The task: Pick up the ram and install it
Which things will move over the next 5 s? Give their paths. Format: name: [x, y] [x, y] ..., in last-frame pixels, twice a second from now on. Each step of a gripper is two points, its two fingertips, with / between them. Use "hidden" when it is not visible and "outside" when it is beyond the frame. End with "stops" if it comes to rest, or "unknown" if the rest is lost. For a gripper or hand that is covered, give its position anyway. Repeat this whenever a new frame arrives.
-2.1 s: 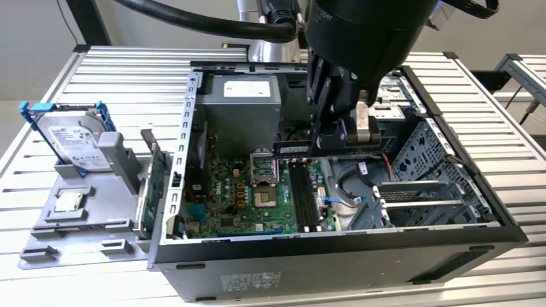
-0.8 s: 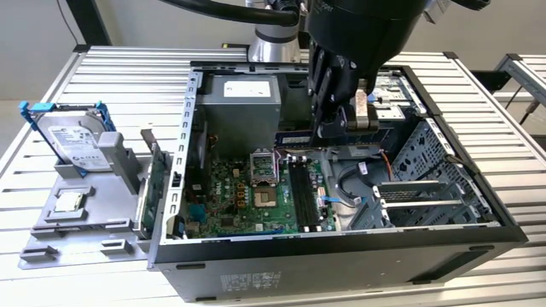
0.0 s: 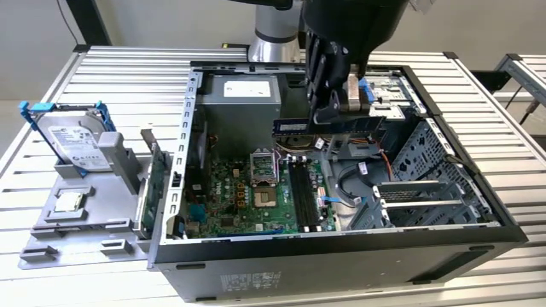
RAM stick: [328, 125] [326, 120] [324, 115] [322, 110] [320, 104] [319, 100] [318, 96] [318, 95] stops
gripper: [313, 133]/[313, 133] [311, 125]/[311, 125] [309, 119]/[309, 119] [308, 115]/[308, 115] [306, 110]/[306, 110] [305, 107]/[305, 107] [304, 102]/[304, 102] [304, 100]/[304, 100] stops

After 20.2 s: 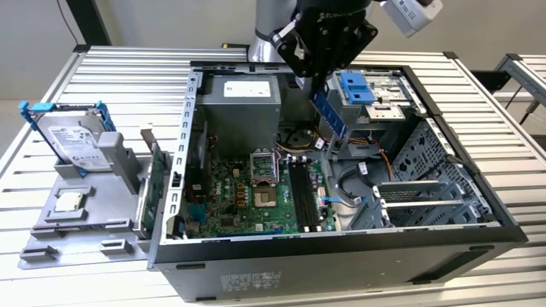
RAM stick: [320, 103] [319, 104] [318, 105] [318, 105] [317, 106] [317, 107] [317, 108] [317, 109] [321, 113] [324, 119] [325, 123]
gripper: [312, 98]/[312, 98] [312, 99]/[312, 99] [312, 99]/[312, 99] [312, 100]/[312, 100] [312, 101]/[312, 101] [312, 101]/[312, 101] [312, 102]/[312, 102] [314, 102]/[314, 102] [316, 104]/[316, 104] [321, 107]/[321, 107] [323, 112]/[323, 112]

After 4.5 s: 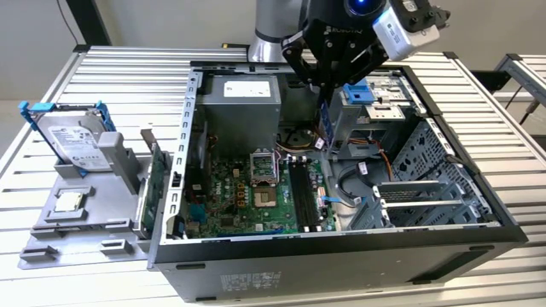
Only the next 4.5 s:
RAM stick: [324, 119] [325, 123] [324, 128] [323, 131] [323, 135] [323, 138] [323, 142] [322, 147] [321, 149] [321, 151]
gripper: [321, 107]/[321, 107] [323, 112]/[323, 112] [322, 116]/[322, 116] [320, 121]/[320, 121] [320, 123]/[320, 123] [320, 127]/[320, 127] [320, 131]/[320, 131] [319, 135]/[319, 135] [318, 139]/[318, 139] [318, 140]/[318, 140]

